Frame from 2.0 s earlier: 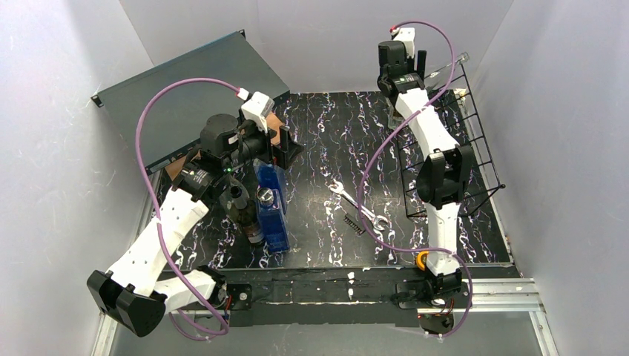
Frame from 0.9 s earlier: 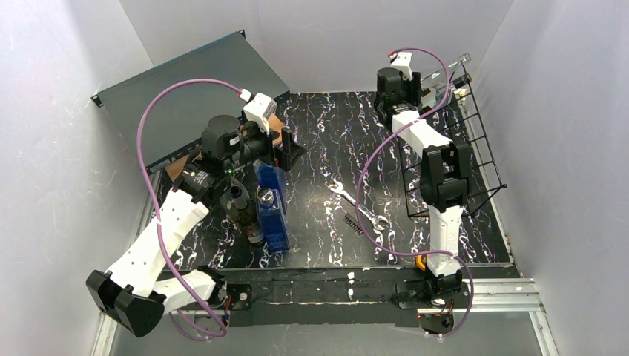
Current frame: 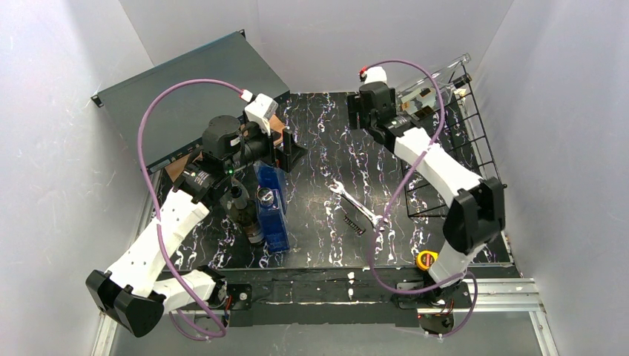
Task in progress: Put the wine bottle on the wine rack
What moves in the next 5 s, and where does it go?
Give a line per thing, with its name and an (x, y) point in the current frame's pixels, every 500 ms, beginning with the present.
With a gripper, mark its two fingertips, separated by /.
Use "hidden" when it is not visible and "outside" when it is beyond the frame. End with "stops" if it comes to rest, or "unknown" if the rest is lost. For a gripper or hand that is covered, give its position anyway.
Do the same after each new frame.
blue square bottle: (273, 222) (273, 222) (273, 222) (273, 222) (273, 222) hidden hidden hidden (294, 218) (333, 181) (380, 139)
robot's left gripper: (283, 133)/(307, 150) (274, 128)/(300, 146) (252, 122)/(283, 138) (235, 120)/(269, 132) (231, 120)/(266, 131) (231, 120)/(265, 130) (231, 120)/(265, 130) (236, 121)/(270, 132) stops
robot's right gripper: (355, 117)/(381, 114) (322, 167)/(348, 159) (289, 197)/(313, 181) (257, 202)/(285, 187) (251, 204)/(278, 191) (252, 206)/(276, 194) (255, 200)/(270, 193) (260, 199)/(275, 191) (291, 174)/(305, 167) (346, 117)/(361, 114) (390, 78)/(404, 78)

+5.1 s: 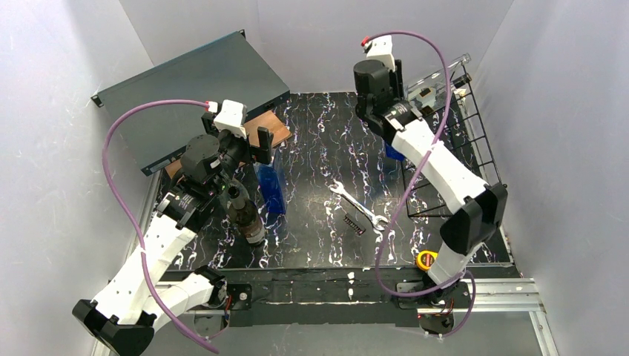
blue square bottle: (390, 130) (398, 122) (406, 122) (414, 122) (420, 121) (426, 120) (426, 121) (425, 120) (422, 122) (397, 126) (334, 132)
robot's right gripper: (387, 82)/(401, 82) (396, 72)/(409, 72) (420, 69)/(432, 73) (428, 79)/(439, 85) (435, 88)/(445, 96) (451, 85)/(461, 94) (467, 86)/(476, 94) (470, 92)/(478, 101) (470, 92)/(480, 102) (470, 96)/(492, 115) (458, 107)/(481, 124)

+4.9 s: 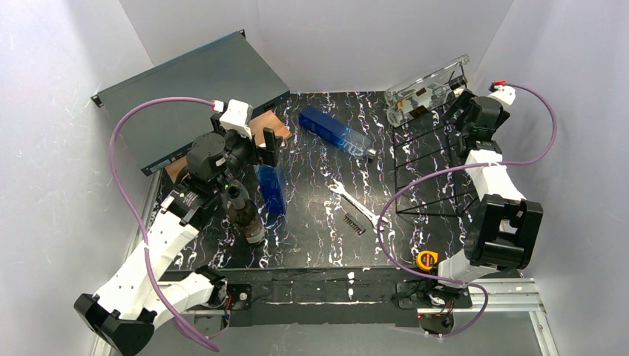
black wire wine rack: (437, 148) (426, 147) (425, 147) (425, 147) (425, 147) (428, 148) (436, 148) stops
robot's right gripper: (452, 108)/(476, 123) (445, 117)/(469, 133) (442, 113)/(467, 129) (391, 129)/(415, 139) (393, 165)/(409, 170) (416, 166)/(429, 171) (417, 166)/(434, 173) (382, 148)/(408, 153) (352, 159)/(375, 154) (357, 155)/(375, 149) (358, 157)/(372, 151)

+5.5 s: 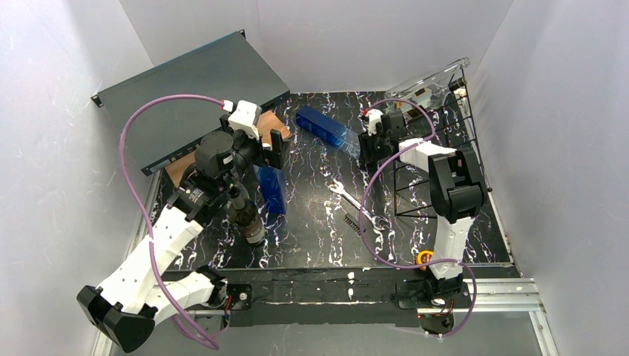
blue square bottle: (332, 132) (331, 132) (327, 133) (332, 136) (340, 138) (346, 148) (353, 160) (352, 162) (355, 167) stops
robot's right gripper: (360, 157)/(371, 153) (357, 158)/(368, 154) (353, 154)/(364, 150) (351, 146)/(363, 143) (351, 135)/(364, 131) (348, 131)/(361, 127) (343, 128)/(356, 123) (349, 132)/(362, 128) (350, 136)/(364, 131) (344, 143)/(373, 132) (345, 148)/(374, 139)

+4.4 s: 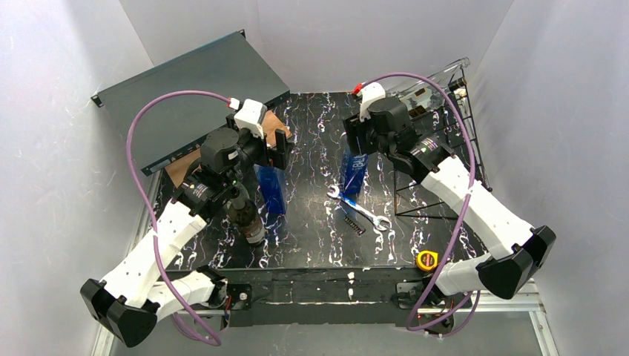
blue square bottle: (355, 167) (354, 169) (354, 169) (354, 169) (354, 169) (357, 165) (374, 149) (389, 132) (400, 125) (406, 120) (407, 121)
robot's right gripper: (347, 139)/(368, 131) (344, 144)/(375, 133) (346, 150)/(373, 144) (347, 149)/(371, 147) (345, 147)/(368, 145) (347, 141)/(370, 141) (377, 130)/(399, 133) (382, 116)/(404, 119) (390, 94)/(411, 98) (404, 86)/(425, 91) (409, 88)/(429, 95)

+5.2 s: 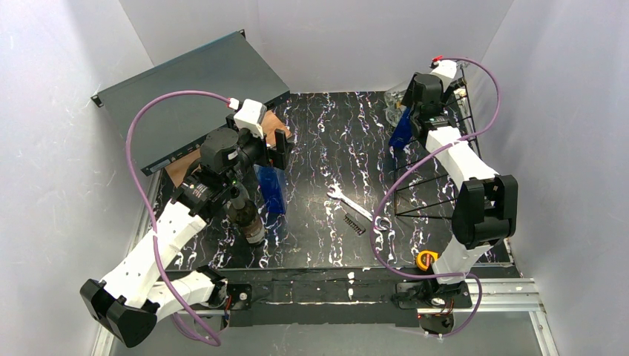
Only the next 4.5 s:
blue square bottle: (408, 122) (411, 124) (414, 124) (418, 123) (421, 122) (423, 120) (424, 120) (426, 122) stops
robot's right gripper: (413, 92)/(432, 100) (417, 98)/(435, 109) (423, 102)/(439, 115) (430, 101)/(446, 113) (436, 101)/(452, 111) (438, 96)/(454, 107) (443, 98)/(458, 110) (442, 104)/(460, 120) (441, 105)/(458, 125) (438, 115)/(457, 134)

